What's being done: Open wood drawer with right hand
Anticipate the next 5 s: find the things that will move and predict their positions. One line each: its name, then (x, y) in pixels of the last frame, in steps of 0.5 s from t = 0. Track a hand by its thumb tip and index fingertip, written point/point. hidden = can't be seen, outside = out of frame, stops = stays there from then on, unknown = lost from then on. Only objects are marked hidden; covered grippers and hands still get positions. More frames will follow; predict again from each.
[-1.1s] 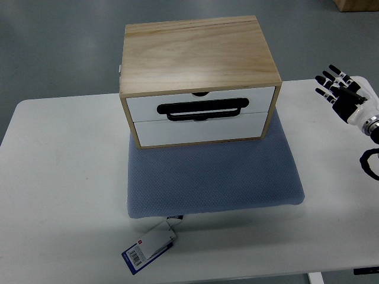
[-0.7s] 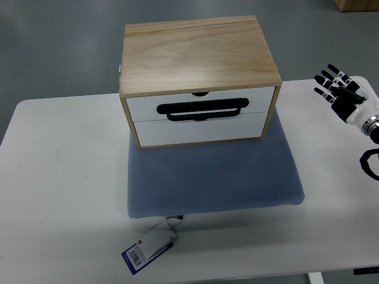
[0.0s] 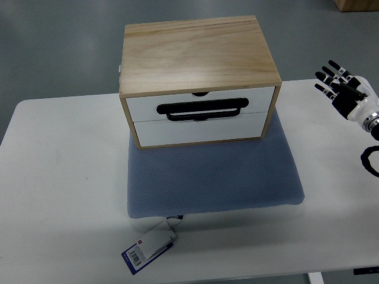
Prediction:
right black-and-white robot hand: (340, 84)/(330, 62) (347, 81)/(337, 59) (359, 81)/(349, 60) (368, 50)/(363, 30) (334, 21)/(330, 3) (280, 54)/(265, 26) (241, 102)/(226, 71) (225, 128)/(213, 97) (217, 138)/(209, 107) (218, 139)/(213, 109) (222, 144)/(218, 114)

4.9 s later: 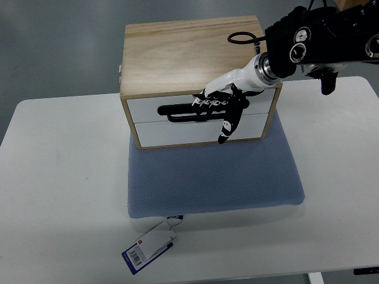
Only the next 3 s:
white-front wooden drawer with black handle: (202, 106) (203, 111) (204, 116) (205, 120) stops
right black-and-white robot hand: (220, 143)/(217, 112) (229, 152)/(222, 123) (238, 162)/(228, 134) (245, 165)/(233, 136) (250, 138)/(235, 107) (252, 105)/(235, 72) outside

